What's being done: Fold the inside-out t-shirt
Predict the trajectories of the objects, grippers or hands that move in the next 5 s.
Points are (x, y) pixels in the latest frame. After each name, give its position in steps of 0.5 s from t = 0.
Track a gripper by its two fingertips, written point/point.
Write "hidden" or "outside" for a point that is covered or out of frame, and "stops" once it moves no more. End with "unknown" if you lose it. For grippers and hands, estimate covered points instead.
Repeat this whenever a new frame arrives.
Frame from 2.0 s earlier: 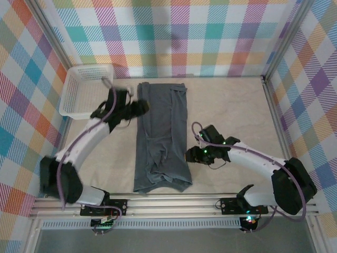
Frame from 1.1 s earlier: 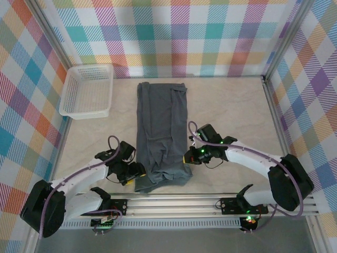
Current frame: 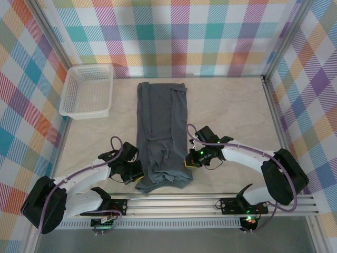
dark gray t-shirt: (162, 137) (165, 126) (167, 116) (168, 113) (168, 112) (174, 143) (175, 151) stops
robot's left gripper: (142, 177)/(142, 176) (143, 179)/(143, 179) (144, 116)/(144, 116) (139, 107)/(148, 100) (144, 126)/(148, 123) (152, 161)/(154, 160) (143, 148)/(154, 142) (151, 140)/(151, 140) (144, 114)/(151, 108) (141, 127)/(150, 120) (149, 127)/(153, 125)
robot's right gripper: (186, 165)/(186, 165) (200, 174)/(200, 174) (190, 115)/(190, 115) (189, 102)/(200, 105) (193, 126)/(195, 127) (202, 155)/(204, 155) (196, 144)/(203, 148) (190, 136)/(191, 136) (195, 108)/(200, 112) (201, 123)/(210, 127) (201, 123)/(210, 128)

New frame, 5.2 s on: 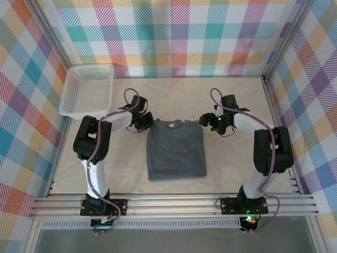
dark gray t-shirt: (176, 150) (176, 150) (176, 150) (173, 132) (170, 113) (175, 138) (175, 139) (181, 137) (220, 128) (252, 124) (251, 110)
robot's left gripper: (152, 125)/(152, 125) (153, 125)/(153, 125) (153, 125)/(153, 125) (145, 88)/(145, 88) (147, 129)/(147, 129) (145, 124)/(146, 124) (143, 131)/(153, 125) (140, 143)/(151, 136) (203, 128)/(212, 125) (197, 119)/(209, 115) (149, 119)/(163, 117)
robot's right gripper: (200, 124)/(211, 129) (195, 124)/(204, 130) (194, 126)/(197, 128) (193, 92)/(193, 92) (197, 134)/(197, 134) (201, 125)/(201, 125) (196, 128)/(203, 131) (202, 134)/(211, 139) (224, 130)/(233, 140) (252, 127)/(255, 141) (251, 124)/(253, 130)

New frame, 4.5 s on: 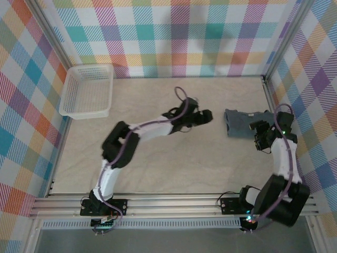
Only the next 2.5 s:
dark gray t-shirt: (252, 124) (251, 110) (251, 96) (251, 89) stops
robot's left gripper: (198, 119)/(210, 116) (150, 119)/(164, 116) (140, 130)/(154, 127) (117, 129)/(137, 124) (93, 140)/(113, 134) (106, 130)/(124, 128)
robot's right gripper: (252, 127)/(255, 140) (251, 124)/(253, 131) (244, 95)/(247, 101) (244, 94)/(250, 102) (230, 134)/(247, 139) (224, 122)/(241, 123)

